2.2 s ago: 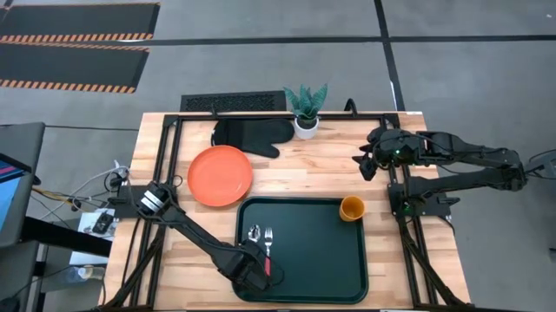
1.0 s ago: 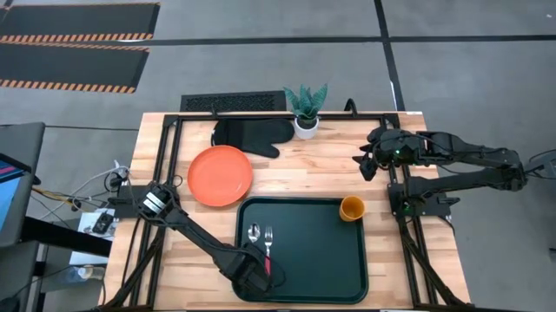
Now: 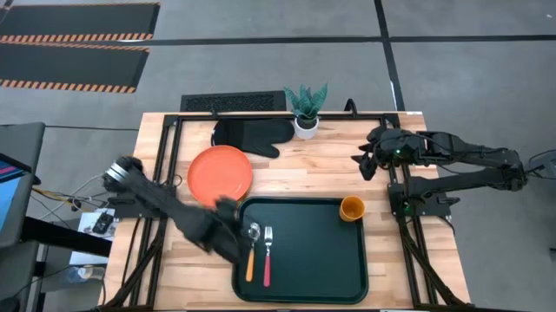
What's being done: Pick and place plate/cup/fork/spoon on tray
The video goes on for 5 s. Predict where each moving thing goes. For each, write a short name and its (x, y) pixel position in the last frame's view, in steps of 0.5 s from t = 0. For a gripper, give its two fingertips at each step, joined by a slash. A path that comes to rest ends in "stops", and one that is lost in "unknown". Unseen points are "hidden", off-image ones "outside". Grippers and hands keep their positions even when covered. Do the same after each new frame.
orange plate: (220, 175) (220, 175) (222, 174) (224, 173) (227, 170) (238, 153) (254, 167) (277, 191) (289, 192) (287, 193) (288, 189)
robot's left gripper: (237, 225)/(239, 226) (201, 155)/(212, 160) (190, 154)/(201, 157) (197, 161)/(206, 164) (201, 161)/(201, 161) (207, 149)/(207, 149) (220, 164)/(220, 164) (246, 187)/(246, 187) (259, 191)/(259, 191) (255, 190)/(255, 190) (255, 186)/(255, 186)
robot's right gripper: (351, 158)/(359, 149) (347, 158)/(355, 149) (343, 159)/(352, 150) (343, 158)/(351, 150) (343, 158)/(351, 150) (342, 159)/(351, 150) (342, 162)/(350, 153) (341, 162)/(348, 153) (326, 167)/(332, 159) (318, 172)/(324, 164) (324, 160)/(330, 151)

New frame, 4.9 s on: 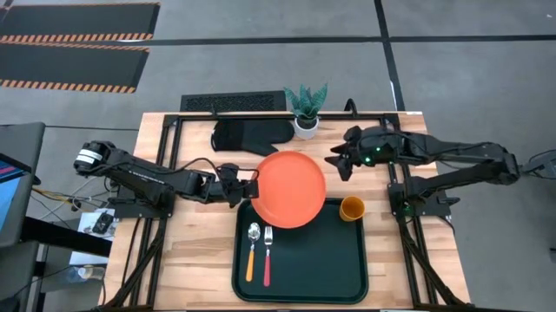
orange plate: (288, 189) (288, 187) (289, 185) (293, 191) (301, 206) (311, 235) (311, 249) (315, 256) stops
robot's left gripper: (255, 186)/(255, 186) (255, 185)/(255, 185) (255, 183)/(255, 183) (256, 196)/(262, 198) (253, 198)/(259, 202) (247, 208)/(253, 212) (242, 206)/(249, 210) (242, 205)/(248, 210) (241, 204)/(248, 209) (241, 203)/(248, 208) (243, 172)/(245, 179)
robot's right gripper: (325, 159)/(331, 150) (315, 169)/(325, 157) (318, 167)/(318, 167) (321, 164)/(321, 164) (322, 174)/(322, 174) (318, 197)/(318, 197) (311, 210)/(311, 210) (311, 219)/(311, 219) (312, 222)/(312, 220) (312, 222)/(311, 217) (329, 176)/(326, 167)

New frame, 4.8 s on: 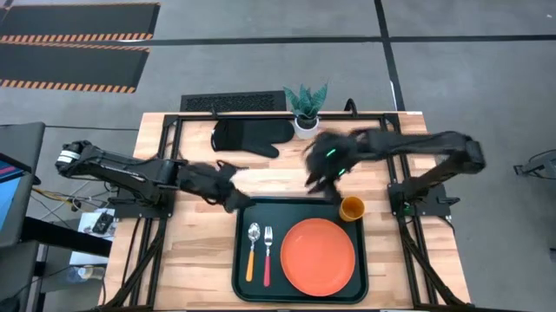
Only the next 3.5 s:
robot's left gripper: (249, 200)/(254, 204) (212, 144)/(214, 154) (211, 163)/(209, 173) (214, 172)/(213, 182) (214, 168)/(215, 178) stops
robot's right gripper: (308, 200)/(307, 191) (361, 151)/(361, 141) (358, 163)/(358, 155) (352, 167)/(351, 160) (348, 168)/(349, 162) stops

